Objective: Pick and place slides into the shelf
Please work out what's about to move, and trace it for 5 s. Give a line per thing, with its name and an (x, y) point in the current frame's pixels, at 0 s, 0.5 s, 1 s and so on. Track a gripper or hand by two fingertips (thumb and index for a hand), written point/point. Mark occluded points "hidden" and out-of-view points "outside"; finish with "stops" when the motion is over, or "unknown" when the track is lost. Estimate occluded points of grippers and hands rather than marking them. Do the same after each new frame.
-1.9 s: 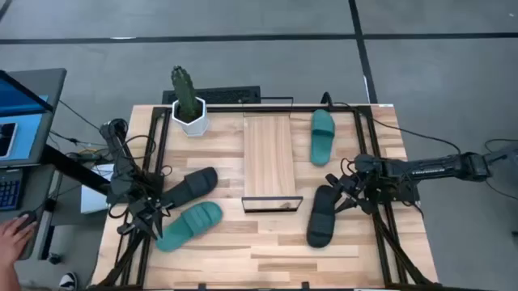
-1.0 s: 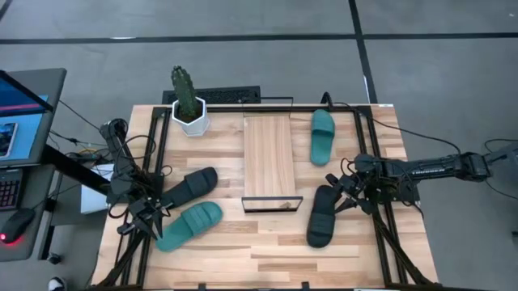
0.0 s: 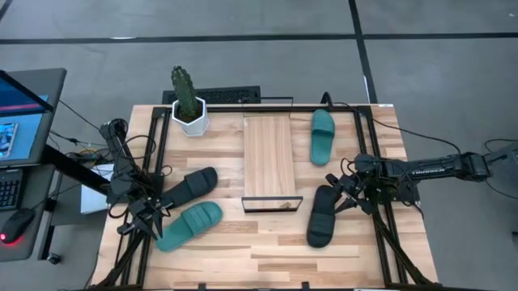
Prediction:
robot's left gripper: (161, 239)/(158, 241) (161, 239)/(158, 241) (162, 239)/(160, 241) (157, 241)/(154, 243) (187, 205)/(186, 208) (188, 205)/(186, 208) (189, 199)/(188, 202) (190, 195)/(190, 198) (190, 206)/(189, 209) (195, 223)/(194, 226) (204, 216)/(204, 218)

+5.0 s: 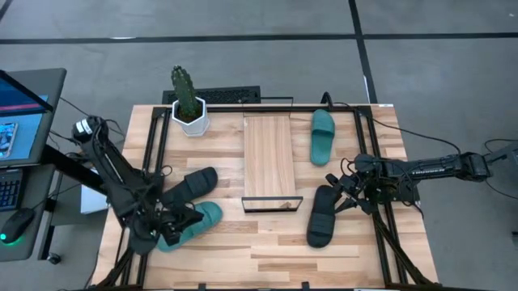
teal slide sandal: (189, 226) (189, 226) (189, 226) (189, 226) (189, 226) (189, 225) (190, 222) (190, 222) (194, 219) (197, 229) (193, 214)
robot's left gripper: (204, 216)/(204, 218) (194, 220)/(193, 222) (190, 223)/(188, 225) (189, 219)/(187, 221) (187, 220)/(186, 222) (188, 217)/(186, 222) (191, 212)/(187, 221) (193, 208)/(190, 216) (199, 209)/(199, 210) (203, 216)/(203, 216) (196, 203)/(196, 203)

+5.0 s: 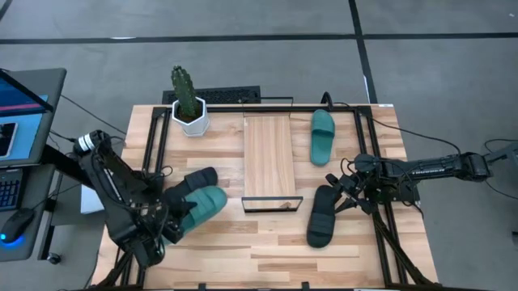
teal slide sandal: (193, 214) (190, 187) (202, 163) (226, 141) (249, 119) (256, 120) (260, 127) (265, 128) (263, 126) (265, 123) (268, 124)
human hand: outside outside outside outside (215, 272)/(221, 282) (224, 269)/(230, 280) (235, 264)/(242, 278) (241, 259)/(248, 273) (240, 255)/(248, 269) (242, 253)/(248, 266) (244, 252)/(251, 265)
robot's left gripper: (196, 203)/(196, 203) (188, 177)/(188, 177) (192, 160)/(192, 160) (224, 128)/(224, 128) (253, 105)/(253, 105) (270, 113)/(270, 113) (270, 123)/(270, 123) (274, 123)/(274, 123) (273, 121)/(273, 121) (274, 119)/(274, 119) (277, 119)/(277, 119)

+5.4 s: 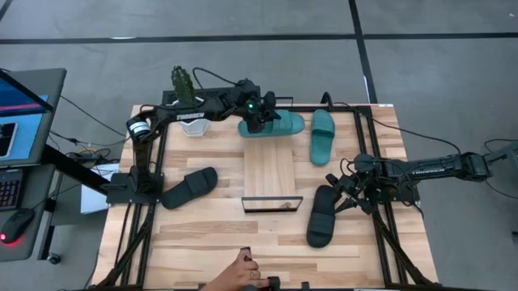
human hand: (246, 251)/(253, 264) (243, 247)/(250, 259) (240, 245)/(248, 257) (244, 247)/(251, 259) (246, 245)/(254, 258) (249, 244)/(256, 257) (251, 243)/(258, 256) (250, 241)/(257, 252) (249, 240)/(255, 248) (247, 239)/(254, 245) (245, 238)/(252, 243)

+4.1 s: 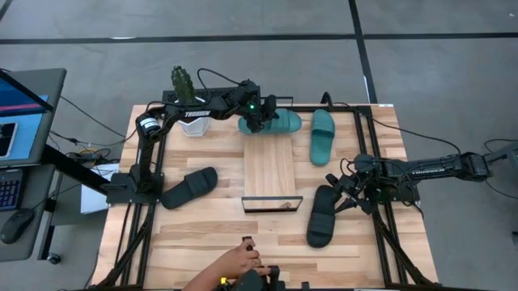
human hand: (248, 239)/(255, 247) (247, 238)/(253, 245) (245, 237)/(252, 242) (244, 237)/(251, 241) (242, 238)/(249, 241) (239, 239)/(247, 242) (233, 242)/(241, 246) (212, 276)/(219, 280) outside outside outside
robot's left gripper: (278, 117)/(277, 118) (276, 115)/(275, 116) (277, 113)/(273, 116) (277, 112)/(272, 116) (276, 115)/(271, 118) (274, 113)/(268, 116) (271, 111)/(266, 114) (266, 109)/(263, 118) (243, 146)/(237, 153) (222, 171)/(220, 173) (206, 186)/(203, 189)

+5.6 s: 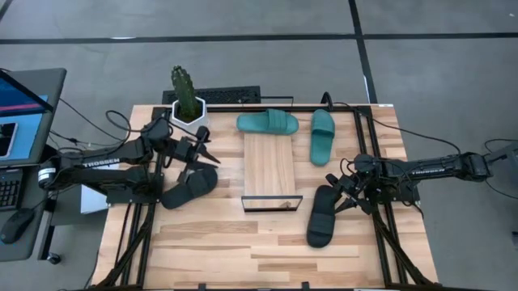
robot's right gripper: (333, 213)/(329, 209) (333, 213)/(329, 209) (333, 213)/(329, 209) (334, 213)/(329, 209) (333, 213)/(328, 208) (320, 196)/(318, 190) (323, 189)/(320, 182) (313, 157)/(313, 151) (311, 132)/(314, 128) (316, 114)/(320, 112) (323, 119)/(328, 117)

